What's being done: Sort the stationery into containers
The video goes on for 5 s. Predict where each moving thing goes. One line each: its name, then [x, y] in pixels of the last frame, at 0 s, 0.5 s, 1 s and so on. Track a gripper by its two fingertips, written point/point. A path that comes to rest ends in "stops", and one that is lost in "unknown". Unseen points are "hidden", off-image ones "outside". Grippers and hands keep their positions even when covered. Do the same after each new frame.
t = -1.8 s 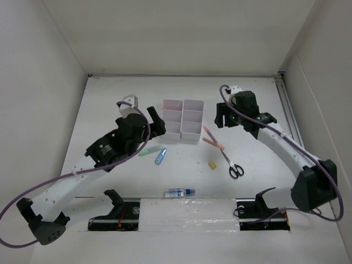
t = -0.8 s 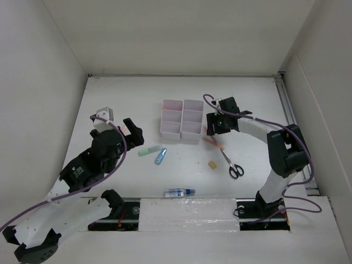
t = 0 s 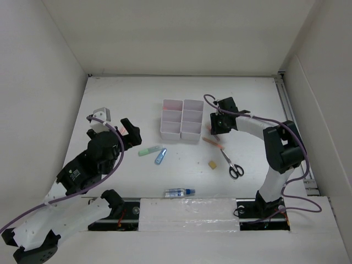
purple pen with pink cap: [213, 133] [215, 132] [216, 131] [206, 107] [182, 97] [171, 101] [171, 97] [173, 106] [174, 108] stops
robot's right gripper: [212, 133]/[218, 132] [213, 132]/[216, 131] [216, 131]/[217, 131] [215, 105]/[216, 105] [182, 97]/[183, 96] [170, 100]/[171, 99] [168, 97]/[169, 95] [168, 105]/[173, 93] [189, 108]/[199, 94] [206, 134]/[220, 126] [207, 140]/[220, 136]

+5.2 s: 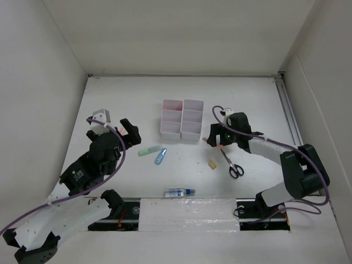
slim orange pen: [213, 144] [213, 144] [214, 143] [216, 142] [217, 141] [215, 127] [195, 101] [176, 90] [171, 94] [171, 99] [172, 103]
robot's right gripper: [207, 141]/[220, 139] [209, 142]/[221, 141] [212, 145]/[222, 144] [216, 145]/[220, 144] [216, 144]/[218, 144] [218, 131]/[220, 131] [198, 103]/[199, 102] [174, 91]/[175, 89] [170, 97]/[171, 95] [173, 102]/[174, 101] [172, 105]/[173, 102]

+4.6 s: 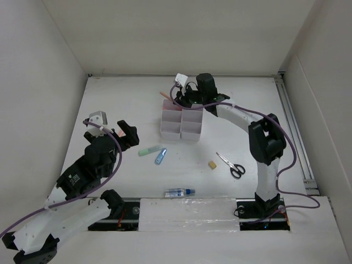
slim orange pen: [171, 100] [172, 105] [173, 108] stops
robot's left gripper: [113, 133]/[135, 127] [114, 133]/[136, 127] [114, 134]/[136, 128] [115, 137]/[137, 129] [125, 129]/[146, 125] [139, 143]/[155, 131] [127, 152]/[131, 131] [120, 144]/[118, 125] [123, 139]/[119, 123] [123, 141]/[119, 128] [121, 138]/[120, 134]
robot's right gripper: [173, 102]/[174, 101] [172, 105]/[174, 101] [170, 112]/[175, 98] [166, 121]/[176, 103] [186, 124]/[203, 111] [200, 137]/[215, 123] [200, 141]/[214, 125] [198, 145]/[210, 129] [199, 147]/[211, 130] [204, 147]/[216, 129] [208, 147]/[220, 128]

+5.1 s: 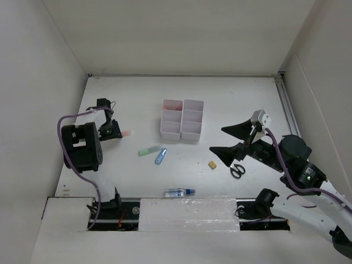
thick orange highlighter: [121, 135] [114, 125] [120, 108] [147, 90] [179, 94] [189, 90] [190, 92] [191, 92] [195, 100] [199, 107] [200, 108]
robot's left gripper: [120, 137]/[119, 134] [114, 127]/[114, 124] [112, 114]/[113, 111] [145, 87]/[148, 85] [178, 92]/[182, 92] [187, 89]/[191, 89] [189, 93]/[192, 93] [190, 92]/[193, 91] [190, 96]/[197, 95] [183, 104]/[201, 104] [143, 114]/[157, 97]
robot's right gripper: [209, 147]/[221, 128] [211, 147]/[222, 129] [210, 144]/[223, 127] [214, 140]/[229, 126] [220, 136]/[237, 125] [220, 137]/[237, 126] [221, 138]/[238, 126] [220, 139]/[237, 127] [221, 139]/[237, 127] stops

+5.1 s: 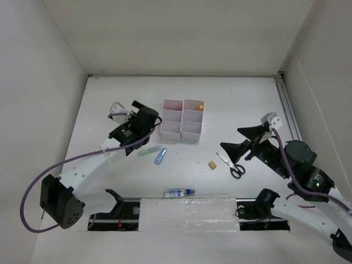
green highlighter: [150, 150] [150, 150] [150, 150] [150, 150] [148, 148] [148, 146] [147, 144] [146, 145] [139, 145] hidden [184, 82]
robot's left gripper: [139, 129]/[150, 111] [144, 151]/[149, 132] [148, 160]/[151, 146] [155, 153]/[157, 142] [152, 150]/[153, 143] [150, 149]/[151, 142] [149, 149]/[152, 140] [150, 150]/[151, 147] [135, 142]/[137, 139] [152, 109]/[155, 107] [196, 91]/[199, 91]
robot's right gripper: [221, 142]/[237, 129] [222, 145]/[238, 130] [226, 148]/[240, 133] [229, 149]/[242, 133] [231, 150]/[244, 134] [236, 150]/[250, 134] [243, 151]/[257, 134] [258, 151]/[272, 132] [254, 149]/[268, 132] [251, 143]/[268, 129] [250, 136]/[269, 126]

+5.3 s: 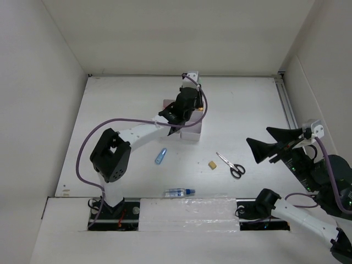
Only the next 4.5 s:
green highlighter: [198, 91] hidden hidden hidden hidden [198, 106] stops
robot's left gripper: [197, 93]/[201, 94] [192, 93]/[196, 93] [191, 97]/[194, 97] [189, 101]/[193, 101] [182, 105]/[201, 105] [167, 111]/[189, 108] [155, 146]/[175, 146] [155, 156]/[173, 155] [159, 154]/[169, 153] [161, 157]/[170, 156]
robot's right gripper: [248, 137]/[267, 127] [245, 137]/[264, 127] [243, 138]/[262, 128] [243, 138]/[262, 128] [242, 139]/[260, 128] [239, 141]/[257, 129] [229, 148]/[244, 133] [229, 151]/[243, 134] stops

